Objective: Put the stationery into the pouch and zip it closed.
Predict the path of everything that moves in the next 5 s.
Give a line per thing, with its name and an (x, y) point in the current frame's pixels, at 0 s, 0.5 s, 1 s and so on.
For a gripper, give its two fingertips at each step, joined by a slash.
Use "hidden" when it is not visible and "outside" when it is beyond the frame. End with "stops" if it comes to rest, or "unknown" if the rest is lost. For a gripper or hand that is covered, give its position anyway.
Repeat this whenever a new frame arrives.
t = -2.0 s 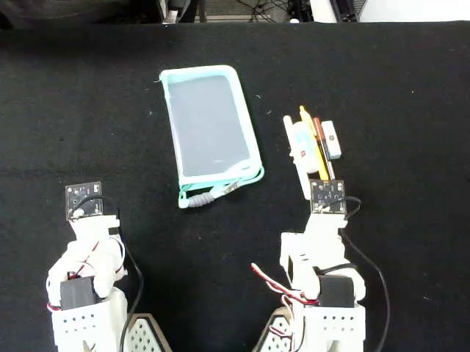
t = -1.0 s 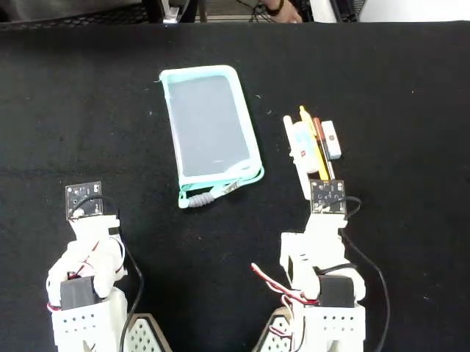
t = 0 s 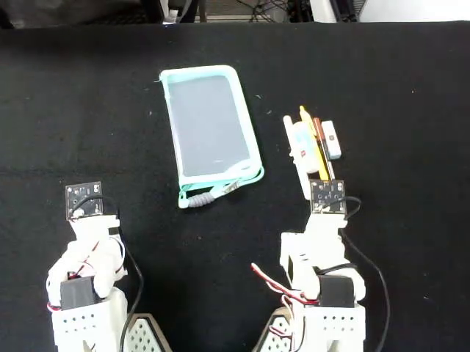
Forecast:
mint green mesh zipper pouch: (210, 127) (210, 127) (210, 127) (210, 127) (210, 127) (210, 127) (210, 127) (208, 126) (206, 125) (206, 126) (204, 136)
left gripper: (103, 224)/(110, 224) (128, 224)/(136, 226) (125, 221)/(133, 222) (110, 213)/(120, 214) (95, 206)/(106, 207) stops
right gripper: (308, 216)/(316, 216) (308, 216)/(316, 216) (308, 216)/(316, 216) (302, 213)/(313, 211) (277, 205)/(294, 198) (239, 199)/(258, 186) (206, 207)/(230, 188) (196, 214)/(209, 188) (195, 213)/(204, 183) (194, 209)/(201, 185) (200, 211)/(203, 202)

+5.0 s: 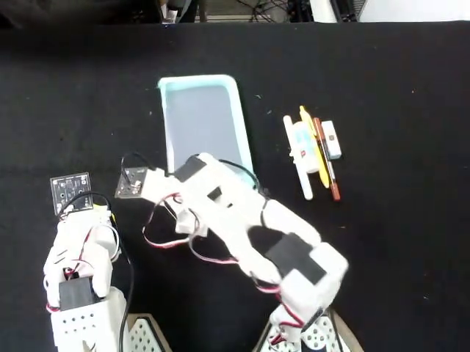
mint green mesh zipper pouch: (204, 136) (211, 143) (219, 129) (218, 127) (218, 125) (218, 125) (218, 125) (218, 123) (213, 121) (205, 133) (199, 143)
left gripper: (95, 205)/(106, 207) (92, 199)/(103, 200) (85, 175)/(100, 172) (112, 167)/(135, 168) (140, 160)/(169, 164) (138, 154)/(170, 156) (151, 157)/(180, 154) (155, 156)/(186, 154) (152, 153)/(182, 151) (145, 147)/(160, 147) (136, 140)/(142, 142)
right gripper: (200, 211)/(203, 202) (212, 213)/(216, 205) (207, 170)/(214, 164) (200, 165)/(206, 159) (192, 160)/(199, 154) (192, 160)/(199, 154) (193, 160)/(200, 154) (195, 158)/(202, 152) (195, 158)/(202, 152) (192, 164)/(198, 157) (189, 165)/(196, 159)

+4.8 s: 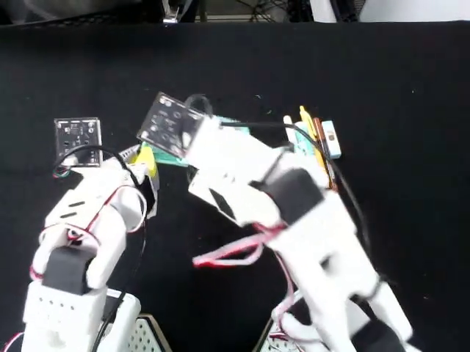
mint green mesh zipper pouch: (200, 141) (197, 145) (185, 146) (190, 146) (194, 145) (191, 143) (180, 147) (173, 143) (170, 136) (179, 144) (178, 149)
left gripper: (140, 144)/(147, 144) (131, 136)/(136, 137) (118, 140)/(123, 142) (123, 148)/(129, 149) (128, 155)/(134, 156) (127, 149)/(132, 150) (118, 135)/(123, 136) (115, 123)/(121, 123) (119, 116)/(125, 117) (137, 121)/(143, 122) (137, 119)/(143, 120)
right gripper: (189, 167)/(196, 161) (189, 162)/(195, 155) (234, 170)/(242, 164) (238, 176)/(245, 170) (242, 182)/(248, 176) (241, 181)/(248, 175) (236, 175)/(260, 149) (234, 154)/(272, 119) (249, 135)/(290, 104) (254, 137)/(295, 105) (255, 141)/(295, 107)

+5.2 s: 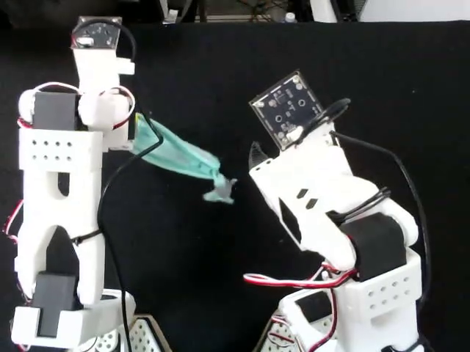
mint green mesh zipper pouch: (175, 150) (161, 147) (150, 145) (146, 140) (153, 121) (156, 125) (157, 128) (156, 127) (165, 134) (177, 144) (185, 147)
left gripper: (132, 116)/(138, 117) (133, 109)/(139, 111) (127, 105)/(133, 107) (116, 98)/(121, 97) (111, 88)/(116, 86) (117, 87)/(123, 84) (119, 89)/(124, 87) (118, 89)/(123, 87) (123, 101)/(128, 99) (140, 118)/(146, 118) (150, 116)/(156, 117)
right gripper: (255, 142)/(295, 107) (255, 142)/(295, 107) (253, 151)/(291, 120) (228, 167)/(269, 137) (220, 183)/(261, 156) (192, 191)/(230, 158) (175, 208)/(210, 164) (169, 189)/(202, 153) (181, 170)/(198, 149) (201, 176)/(211, 161) (211, 185)/(221, 170)

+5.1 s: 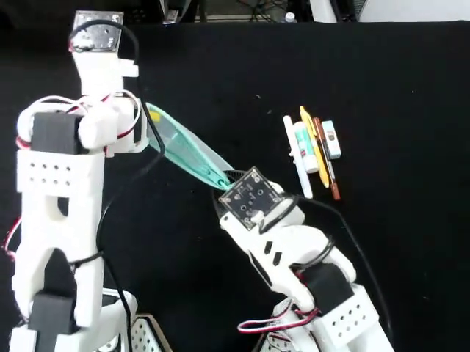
mint green mesh zipper pouch: (187, 147) (187, 154) (190, 159) (195, 160) (200, 161) (204, 161) (203, 159) stops
left gripper: (152, 114)/(158, 116) (147, 124)/(152, 125) (144, 135)/(150, 136) (147, 148)/(153, 149) (150, 159)/(156, 161) (154, 168)/(160, 170) stops
right gripper: (212, 186)/(223, 172) (215, 188)/(225, 173) (217, 191)/(230, 173) (218, 195)/(241, 170) (240, 186)/(271, 163) (295, 157)/(327, 148) (297, 143)/(326, 135) (286, 131)/(312, 121) (284, 125)/(307, 117) (290, 122)/(310, 116) (294, 120)/(310, 115)

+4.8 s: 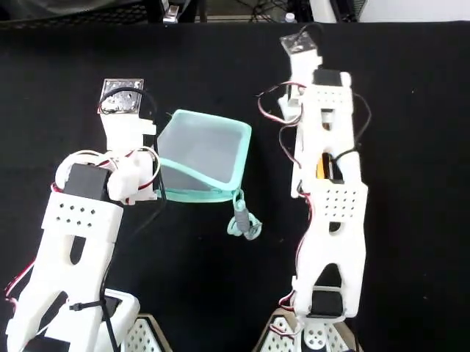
white pen: (297, 155) (294, 155) (295, 154) (304, 154) (329, 165) (348, 175) hidden (330, 233) (332, 232) (332, 229) (341, 229)
right gripper: (295, 121)/(312, 115) (293, 120)/(307, 115) (293, 121)/(303, 118) (300, 116)/(310, 114) (318, 122)/(327, 120) (332, 140)/(341, 138) (331, 202)/(340, 200) (323, 217)/(333, 214) (323, 219)/(333, 216) (324, 218)/(333, 215) (332, 214)/(342, 211)

